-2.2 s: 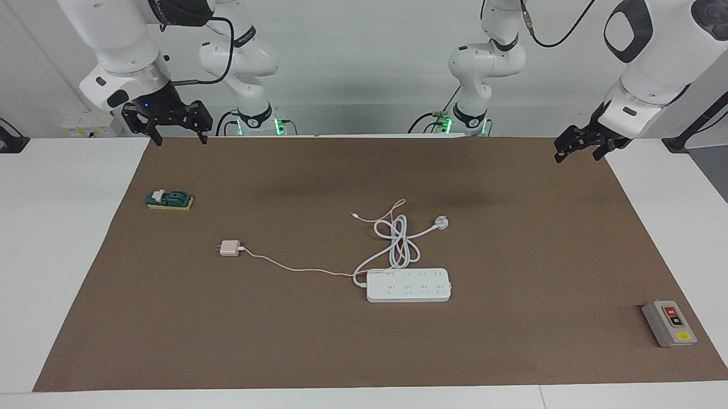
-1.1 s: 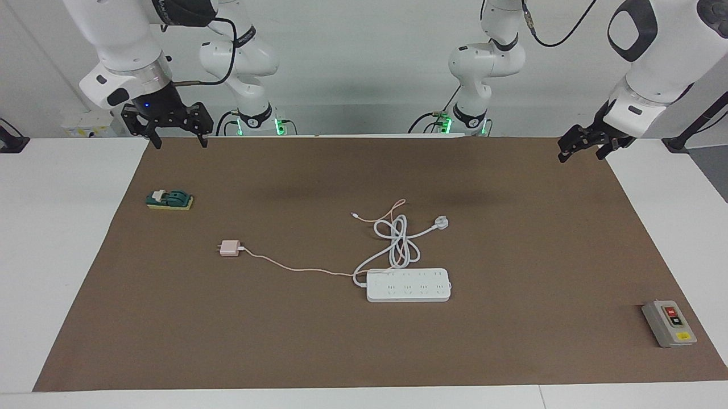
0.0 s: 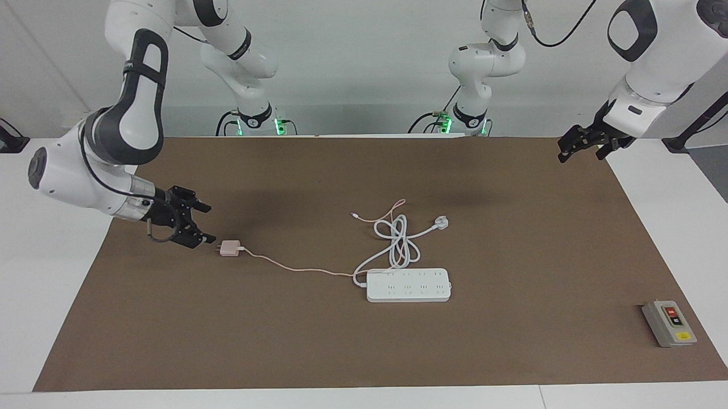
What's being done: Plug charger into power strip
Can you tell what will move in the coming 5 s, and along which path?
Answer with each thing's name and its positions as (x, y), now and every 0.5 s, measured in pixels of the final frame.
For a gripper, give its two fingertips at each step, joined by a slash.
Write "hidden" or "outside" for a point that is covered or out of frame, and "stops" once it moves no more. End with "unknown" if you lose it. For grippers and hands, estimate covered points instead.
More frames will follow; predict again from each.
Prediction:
pink charger: (230, 248) (230, 248) (230, 249) (234, 248) (267, 229) (362, 199) (422, 186) (434, 187) (428, 195) (420, 199) (417, 197)
robot's left gripper: (563, 159)/(598, 156) (564, 159)/(599, 156) (566, 157)/(601, 154) (564, 157)/(600, 154) (565, 157)/(600, 155) (572, 166)/(607, 163) (568, 176)/(601, 173) (569, 178)/(601, 175) (566, 178)/(599, 178) (560, 174)/(593, 175) (532, 182)/(559, 186)
robot's right gripper: (216, 227)/(218, 256) (230, 237)/(233, 265) (227, 241)/(230, 264) (229, 247)/(230, 261) (255, 227)/(258, 243) (351, 194)/(354, 211) (430, 175)/(435, 190) (426, 183)/(431, 197) (418, 194)/(422, 208) (412, 194)/(416, 209) (410, 192)/(415, 207)

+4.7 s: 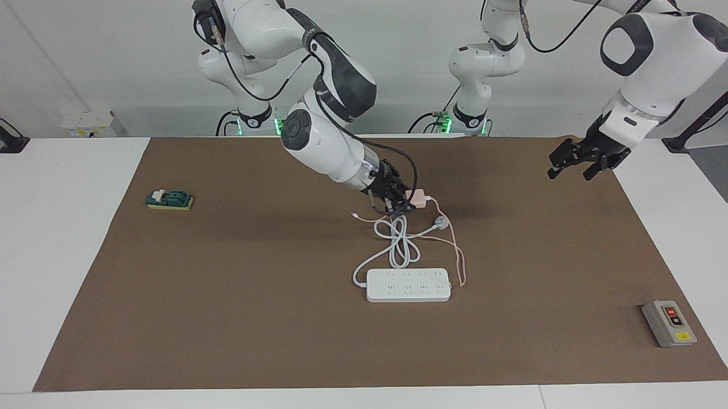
robot's left gripper: (554, 175)/(586, 176) (523, 184)/(543, 190) (502, 185)/(512, 204) (483, 192)/(482, 210) (456, 188)/(453, 205) (442, 184)/(436, 200) (424, 187)/(421, 205) (418, 186)/(416, 206) (415, 190)/(414, 204) stops

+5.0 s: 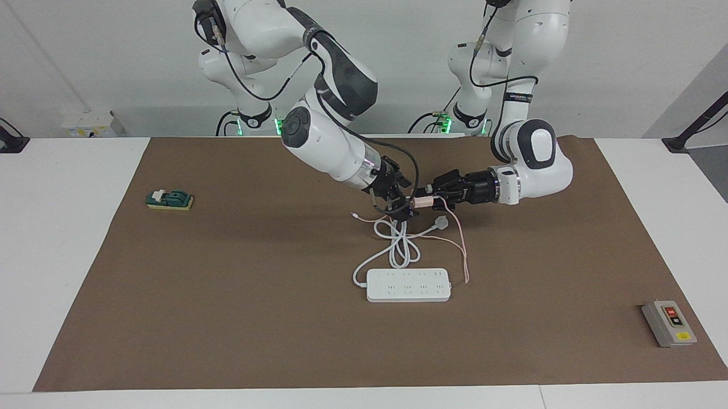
pink charger: (423, 201) (441, 201) (470, 219) (475, 245) (457, 268) (447, 270) stops
robot's left gripper: (418, 195)/(418, 201) (440, 194)/(443, 203) (475, 208)/(483, 216) (468, 246)/(475, 256) (457, 267)/(461, 276) (439, 270)/(442, 279) (439, 267)/(443, 276) stops
robot's right gripper: (406, 186)/(413, 217) (351, 199)/(355, 231) (261, 193)/(287, 209) (173, 187)/(217, 181) (160, 145)/(204, 142) (158, 144)/(201, 142) (159, 143)/(202, 140) (161, 143)/(204, 140) stops

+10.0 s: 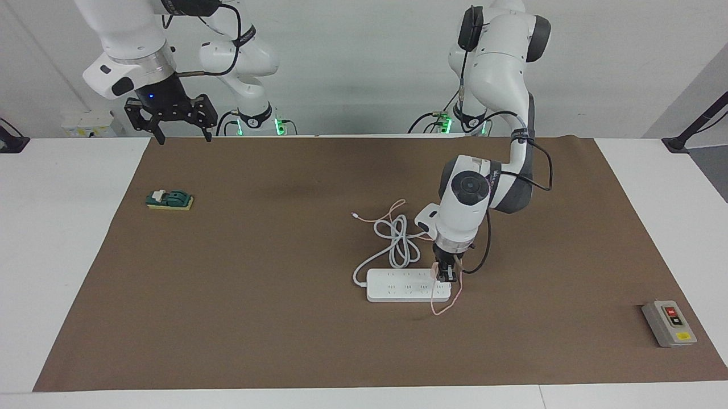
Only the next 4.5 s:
robot's left gripper: (438, 269)/(440, 278) (436, 268)/(439, 281) (453, 250)/(464, 280) (485, 211)/(509, 241) (522, 191)/(564, 206) (529, 191)/(567, 191) (546, 174)/(582, 170) (544, 163)/(579, 159) stops

